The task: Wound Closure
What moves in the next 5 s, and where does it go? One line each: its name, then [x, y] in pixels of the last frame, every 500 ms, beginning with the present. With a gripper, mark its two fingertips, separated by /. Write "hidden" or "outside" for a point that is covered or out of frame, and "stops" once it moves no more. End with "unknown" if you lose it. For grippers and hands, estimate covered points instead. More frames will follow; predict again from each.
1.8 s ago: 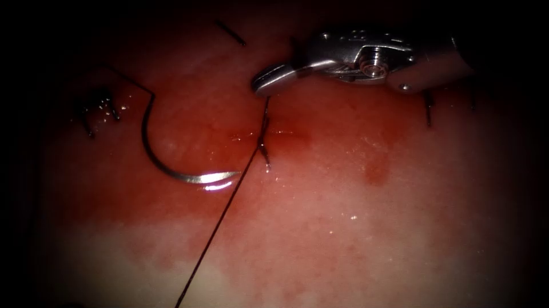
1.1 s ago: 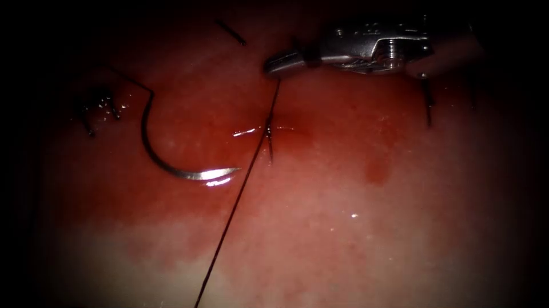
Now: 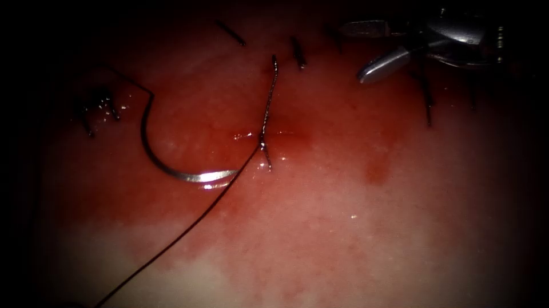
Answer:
black suture thread: [218, 199] [204, 203] [195, 210] [200, 217] [202, 222] [201, 223] [202, 224] [202, 226] [200, 226] stops
left gripper: outside outside outside [39, 214]/[53, 295] outside [75, 250]/[65, 293] [114, 214]/[113, 269] [117, 192]/[114, 240] [57, 242]/[43, 287] outside [80, 182]/[69, 239]
right gripper: [341, 30]/[360, 80] [359, 70]/[367, 127] [356, 86]/[360, 149] [357, 107]/[361, 168] [352, 110]/[357, 171] [348, 113]/[353, 174] [349, 113]/[353, 174] [348, 114]/[352, 175] [345, 116]/[350, 177] stops

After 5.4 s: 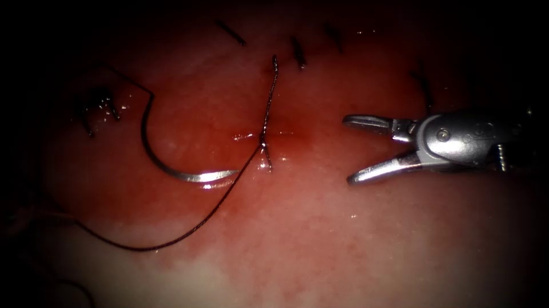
black suture thread: [197, 228] [197, 228] [195, 223] [198, 194] [215, 174] [239, 143] [242, 116] [250, 125] [255, 130] [263, 127] [268, 123]
left gripper: [73, 216]/[58, 278] [81, 198]/[68, 243] [53, 208]/[50, 218] [90, 195]/[87, 208] [168, 161]/[165, 176] [217, 131]/[215, 143] [232, 107]/[231, 118] [242, 123]/[241, 132] [248, 134]/[247, 144] [262, 130]/[262, 140] [272, 120]/[272, 130]
right gripper: [343, 120]/[347, 180] [340, 121]/[345, 182] [331, 119]/[336, 180] [270, 108]/[268, 142] [242, 123]/[241, 131] [246, 129]/[246, 136] [245, 147]/[245, 155] [241, 123]/[240, 132] [250, 100]/[246, 108] [273, 70]/[244, 88] [286, 63]/[252, 82]

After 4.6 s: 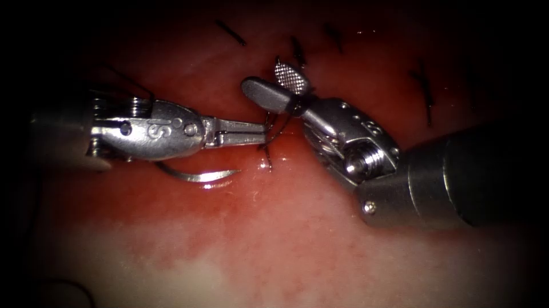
black suture thread: [264, 126] [269, 122] [266, 124] [251, 121] [248, 105] [274, 80] [273, 80] [275, 76] [276, 77] [270, 82] [267, 88]
short black suture tail: [274, 91] [275, 91] [275, 91] [272, 99] [276, 116] [280, 132] [286, 136] [288, 139] [287, 144] [290, 153] [280, 159]
left gripper: [266, 128]/[265, 139] [274, 118]/[274, 128] [270, 121]/[270, 131] [238, 123]/[238, 133] [234, 53]/[234, 62] [262, 22]/[262, 30] [257, 21]/[256, 28] [255, 9]/[253, 17] outside outside outside
right gripper: [279, 63]/[243, 84] [288, 62]/[255, 81] [270, 72]/[235, 86] [260, 83]/[255, 90] [259, 105]/[254, 112] [274, 126]/[269, 133] [282, 129]/[277, 136] [285, 132]/[279, 139] [285, 138]/[279, 144] [289, 150]/[283, 157] [275, 157]/[269, 163]

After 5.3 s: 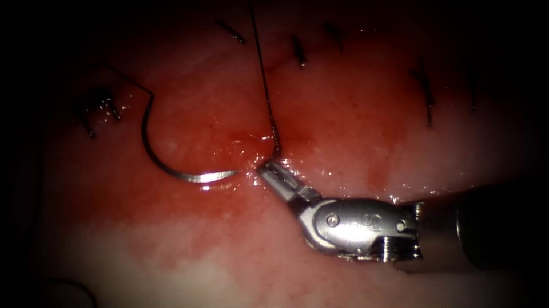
black suture thread: [265, 90] [260, 87] [260, 99] [261, 99] [263, 99] [264, 99] [264, 99] [271, 95] [283, 78] [262, 70] [146, 147]
short black suture tail: [275, 159] [288, 151] [291, 163] [299, 164] [307, 165] [313, 165] [313, 165] [308, 165] [299, 161] [294, 156] [293, 155]
right gripper: [265, 163]/[259, 169] [290, 148]/[253, 194] [329, 135]/[296, 198] [298, 118]/[273, 179] [268, 102]/[249, 159] [240, 89]/[229, 144] [228, 91]/[219, 145] [219, 103]/[213, 138] [260, 104]/[257, 128] [356, 77]/[350, 132] [393, 88]/[384, 140]

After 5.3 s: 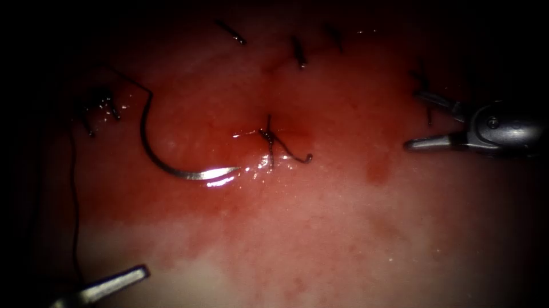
black suture thread: [75, 193] [61, 210] [105, 230] [137, 252] [113, 260] [75, 250] stops
left gripper: [145, 268]/[148, 275] outside [124, 134]/[111, 235] [160, 157]/[160, 241] [185, 192]/[178, 272] [190, 202]/[164, 287] [216, 177]/[218, 229] [288, 161]/[297, 211] [308, 136]/[325, 189] [307, 141]/[317, 169] [294, 144]/[297, 154]
right gripper: [415, 94]/[405, 145] [393, 107]/[384, 159] [390, 112]/[382, 164] [394, 115]/[386, 168] [398, 117]/[390, 171] [396, 119]/[388, 172] [395, 121]/[387, 175] [398, 121]/[389, 174] [403, 121]/[395, 174] [404, 121]/[395, 174] [384, 122]/[376, 177]

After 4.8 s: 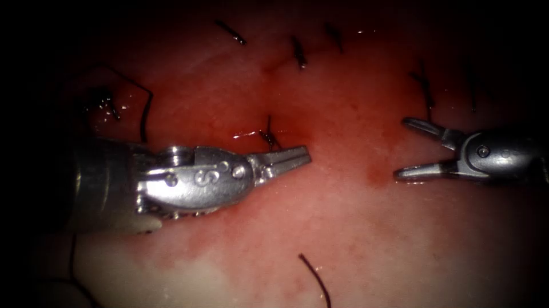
short black suture tail: [291, 154] hidden [250, 139] [261, 134] [269, 130] [270, 128] [271, 124] hidden hidden hidden [223, 295]
left gripper: [306, 149]/[310, 159] [275, 137]/[279, 147] [250, 119]/[253, 131] [267, 114]/[271, 124] [280, 109]/[285, 119] [283, 109]/[287, 117] [282, 102]/[287, 112] [282, 101]/[287, 111] [243, 125]/[246, 136] [179, 249]/[182, 263] [208, 247]/[199, 307]
right gripper: [403, 121]/[394, 175] [354, 122]/[349, 180] [284, 116]/[280, 173] [262, 114]/[258, 169] [241, 110]/[237, 166] [221, 104]/[220, 162] [215, 104]/[215, 164] [216, 117]/[216, 136] [253, 101]/[247, 161] [369, 112]/[360, 171] [365, 116]/[357, 175]

